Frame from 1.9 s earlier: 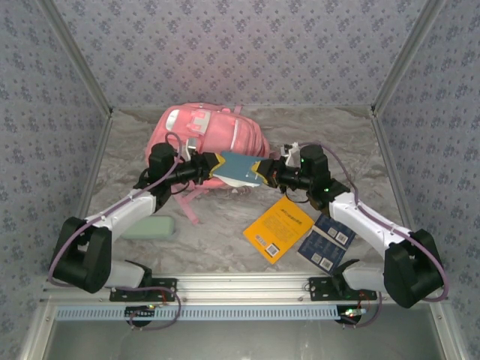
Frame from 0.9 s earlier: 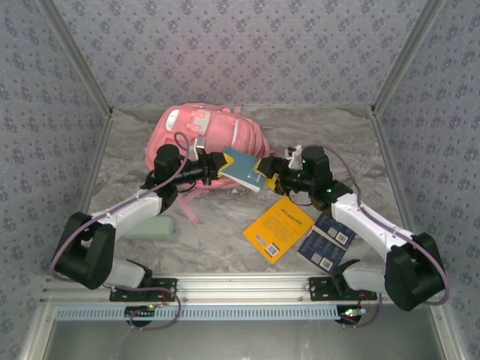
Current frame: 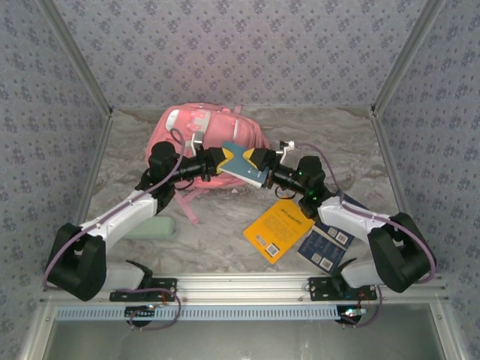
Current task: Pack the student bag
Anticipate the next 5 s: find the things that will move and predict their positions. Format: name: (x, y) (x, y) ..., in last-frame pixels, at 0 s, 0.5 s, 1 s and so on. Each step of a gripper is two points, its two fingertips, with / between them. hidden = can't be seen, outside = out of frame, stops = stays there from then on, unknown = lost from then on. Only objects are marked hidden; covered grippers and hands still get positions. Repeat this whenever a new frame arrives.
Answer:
pink backpack: (208, 146) (208, 146) (208, 146) (208, 146) (208, 146) (208, 146) (211, 147) (213, 148) (239, 155) stops
teal book: (245, 164) (245, 165) (245, 165) (275, 169) (302, 176) (311, 183) (309, 181) (307, 180) (284, 164) (251, 164) hidden
robot's left gripper: (233, 158)/(233, 156) (232, 159)/(232, 156) (231, 159)/(231, 157) (226, 158)/(230, 153) (238, 137)/(246, 136) (227, 140)/(235, 139) (236, 145)/(236, 145) (227, 128)/(227, 128) (235, 126)/(235, 126) (239, 125)/(239, 125) (238, 122)/(238, 122)
robot's right gripper: (244, 155)/(244, 166) (247, 161)/(247, 166) (249, 164)/(249, 167) (277, 165)/(277, 167) (313, 180)/(315, 181) (312, 183)/(314, 185) (308, 187)/(310, 189) (310, 178)/(311, 180) (290, 161)/(291, 163) (254, 163)/(255, 164) (225, 163)/(236, 172)

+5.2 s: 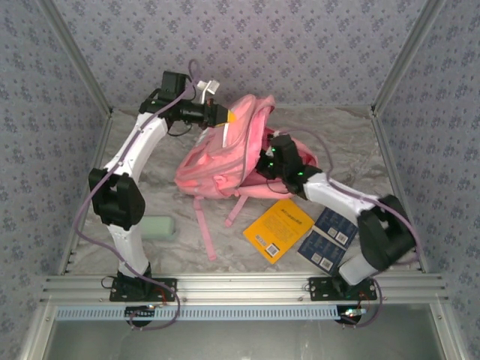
pink backpack: (241, 155) (235, 155) (233, 153) (232, 153) (228, 151) (228, 151) (228, 151) (228, 151) (227, 151) (227, 154) (239, 174)
mint green pencil case: (147, 228) (147, 228) (147, 228) (147, 228) (144, 228) (143, 227) (154, 221) (185, 207) (243, 170) (285, 159) (275, 164)
robot's left gripper: (234, 119)/(234, 119) (230, 122)/(230, 122) (228, 125)/(228, 125) (224, 126)/(224, 126) (221, 125)/(221, 125) (221, 124)/(221, 124) (221, 124)/(221, 124) (221, 125)/(221, 125) (220, 121)/(220, 121) (219, 124)/(219, 124) (230, 136)/(230, 136)
robot's right gripper: (239, 154)/(253, 163) (273, 165)/(290, 165) (213, 223)/(220, 198) (170, 227)/(175, 200) (154, 237)/(158, 212) (157, 239)/(161, 217) (160, 236)/(164, 219) (191, 231)/(197, 214) (246, 188)/(261, 174) (288, 174)/(306, 169) (275, 182)/(291, 174)

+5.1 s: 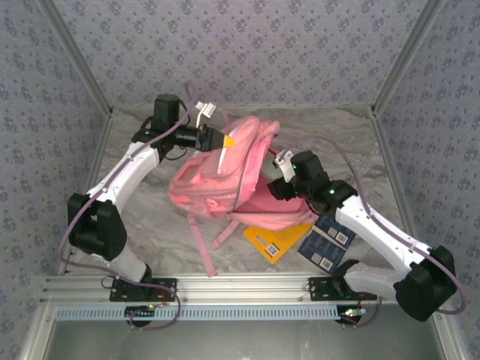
mint green pencil case: (271, 165) (259, 164) hidden hidden hidden hidden hidden hidden hidden hidden hidden
robot's left gripper: (233, 143)/(233, 143) (234, 151)/(234, 151) (234, 149)/(234, 149) (235, 149)/(235, 149) (236, 149)/(236, 149) (236, 149)/(236, 149) (238, 149)/(238, 149) (240, 150)/(240, 150) (244, 150)/(244, 150) (261, 169)/(261, 169) (266, 171)/(266, 171)
robot's right gripper: (273, 183)/(287, 174) (263, 179)/(277, 170) (243, 158)/(262, 148) (263, 160)/(285, 152) (256, 153)/(275, 149) (247, 146)/(269, 149) (290, 148)/(299, 151) (271, 160)/(271, 160) (271, 157)/(277, 159) (301, 167)/(307, 168) (287, 188)/(299, 194)

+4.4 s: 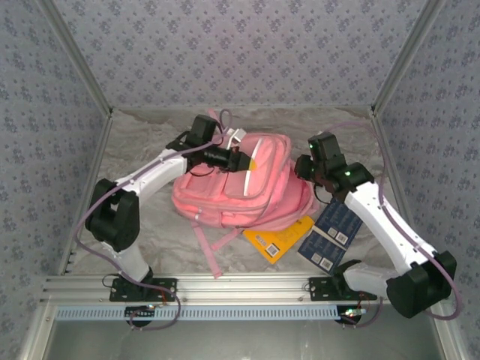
pink backpack: (245, 183) (245, 183) (246, 183) (245, 181) (241, 178) (241, 174) (241, 167) (244, 172) (244, 177) stops
robot's left gripper: (255, 167)/(255, 167) (265, 171)/(265, 171) (266, 171)/(266, 171) (261, 166)/(261, 166) (249, 152)/(249, 152) (240, 145)/(240, 145) (233, 135)/(233, 135) (218, 121)/(218, 121) (229, 131)/(229, 131) (256, 172)/(263, 169) (272, 179)/(278, 178)
robot's right gripper: (300, 165)/(306, 167) (287, 183)/(300, 189) (285, 189)/(293, 193) (293, 187)/(293, 187) (292, 184)/(292, 184) (287, 170)/(287, 170) (281, 153)/(281, 153) (288, 160)/(288, 160) (288, 168)/(296, 172) (298, 187)/(306, 193) (306, 192)/(314, 198)

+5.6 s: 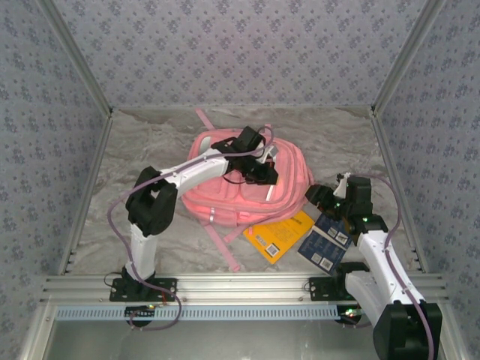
pink backpack: (247, 179) (245, 176) (245, 173) (244, 172) (239, 167) (237, 168) (237, 168) (235, 165) (230, 160) (226, 157) (222, 155)
robot's left gripper: (277, 184)/(277, 184) (267, 165)/(267, 165) (263, 161)/(263, 161) (260, 160)/(260, 160) (248, 149)/(248, 149) (256, 154)/(256, 154) (256, 154)/(256, 154) (250, 149)/(250, 149) (232, 138)/(232, 138) (223, 131)/(223, 131) (208, 124)/(208, 124)
robot's right gripper: (306, 192)/(313, 199) (292, 190)/(300, 197) (283, 178)/(292, 186) (290, 182)/(300, 188) (298, 188)/(304, 191) (283, 166)/(292, 171) (282, 164)/(289, 169) (281, 165)/(281, 165) (274, 161)/(275, 161) (253, 145)/(253, 145) (245, 145)/(245, 145)

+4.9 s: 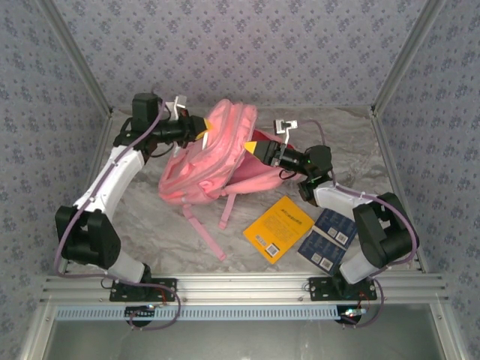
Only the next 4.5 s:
robot's left gripper: (211, 127)/(211, 127) (203, 120)/(203, 120) (205, 119)/(205, 119) (209, 122)/(209, 122) (215, 128)/(215, 128) (214, 128)/(214, 128) (210, 127)/(210, 127) (212, 126)/(212, 126) (212, 126)/(212, 126) (211, 121)/(211, 121)
robot's right gripper: (245, 145)/(245, 145) (252, 146)/(252, 146) (256, 147)/(257, 147) (268, 145)/(276, 146) (253, 135)/(258, 138) (254, 119)/(254, 120) (262, 122)/(264, 125) (255, 157)/(261, 155) (237, 160)/(236, 158) (243, 161)/(243, 157)

